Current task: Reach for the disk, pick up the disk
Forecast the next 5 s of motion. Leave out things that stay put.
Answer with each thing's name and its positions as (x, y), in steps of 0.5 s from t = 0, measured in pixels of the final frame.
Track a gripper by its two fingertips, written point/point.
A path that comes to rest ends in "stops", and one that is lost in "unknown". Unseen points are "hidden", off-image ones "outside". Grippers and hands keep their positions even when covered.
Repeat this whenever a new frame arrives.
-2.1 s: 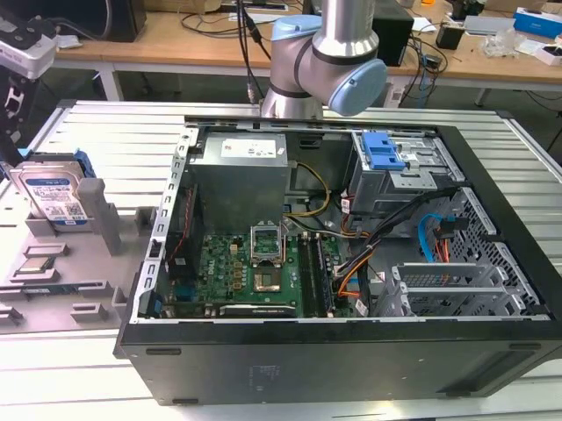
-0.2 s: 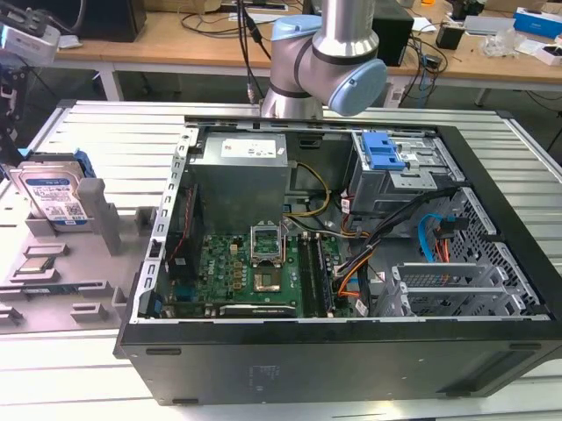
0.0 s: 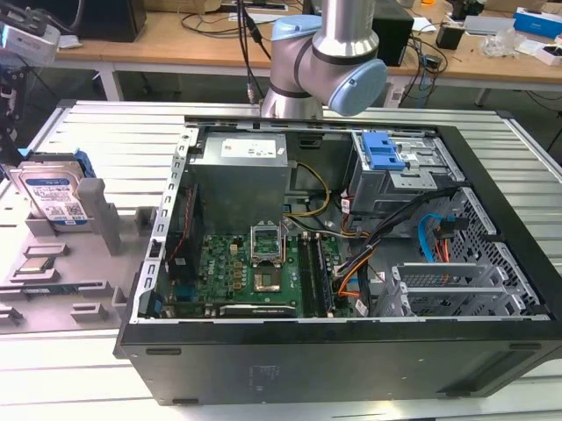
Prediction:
black two-finger gripper: (14, 166)/(18, 161) (14, 166)/(18, 161) (14, 166)/(18, 161) (14, 166)/(18, 161) (14, 166)/(18, 161) (14, 166)/(18, 161) (9, 172)/(20, 156) (4, 177)/(22, 151) (2, 179)/(23, 149) (9, 165)/(29, 139) (16, 158)/(34, 135)

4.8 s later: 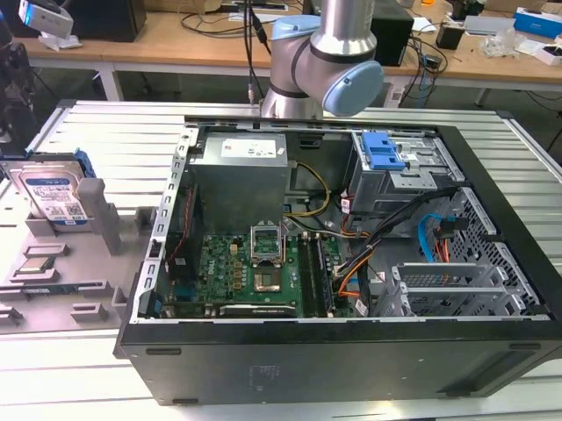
black two-finger gripper: (14, 156)/(32, 133) (18, 160)/(36, 137) (22, 164)/(40, 141) (23, 169)/(39, 146) (23, 175)/(40, 152) (27, 183)/(42, 160) (28, 184)/(42, 164) (30, 185)/(41, 166) (31, 185)/(41, 169) (33, 185)/(41, 172) (31, 181)/(38, 168)

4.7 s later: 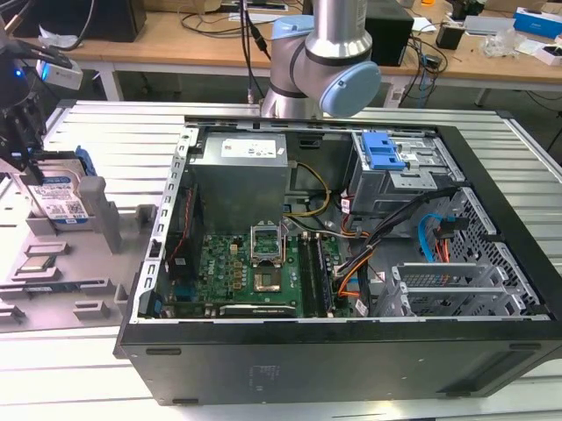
hard disk in blue caddy: (60, 191) (56, 185) (53, 178) (50, 172) (46, 165) (43, 156) (40, 148) (36, 139) (31, 126) (25, 110) (20, 98)
black two-finger gripper: (33, 185)/(40, 173) (29, 178)/(37, 165) (25, 170)/(33, 158) (21, 163)/(29, 150) (16, 154)/(24, 142) (11, 146)/(19, 133) (7, 137)/(15, 124) (2, 126)/(11, 114) outside outside outside

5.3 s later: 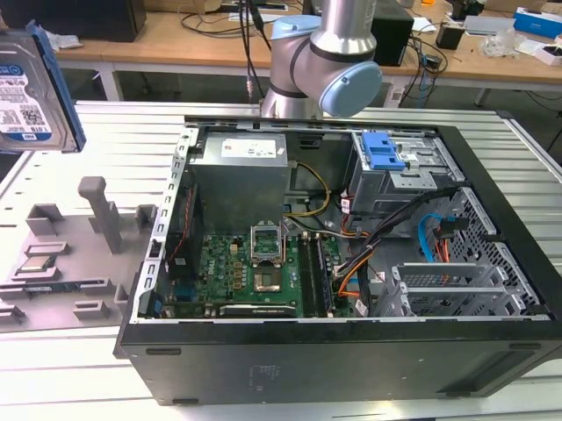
hard disk in blue caddy: (18, 91) (12, 76) (9, 64) (9, 58) (10, 52) (11, 46) (27, 46) (48, 47) (69, 48) (85, 49) (101, 49)
black two-finger gripper: outside outside outside outside outside outside outside outside (25, 22)/(34, 13) (44, 23)/(53, 14) (63, 23)/(71, 15)

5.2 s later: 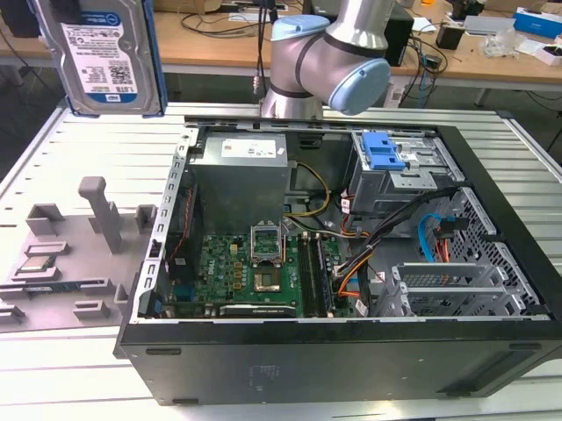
hard disk in blue caddy: (107, 49) (124, 50) (140, 50) (155, 51) (177, 51) (203, 52) (224, 53) (243, 54) (259, 54) (274, 55) (295, 55)
black two-finger gripper: (70, 24)/(78, 15) (90, 24)/(97, 16) (107, 25)/(114, 16) (124, 25)/(130, 17) (149, 27)/(154, 18) (178, 28)/(182, 19) (202, 29)/(205, 20) (224, 29)/(226, 20) (241, 30)/(242, 21) (258, 31)/(259, 22) (281, 31)/(281, 23)

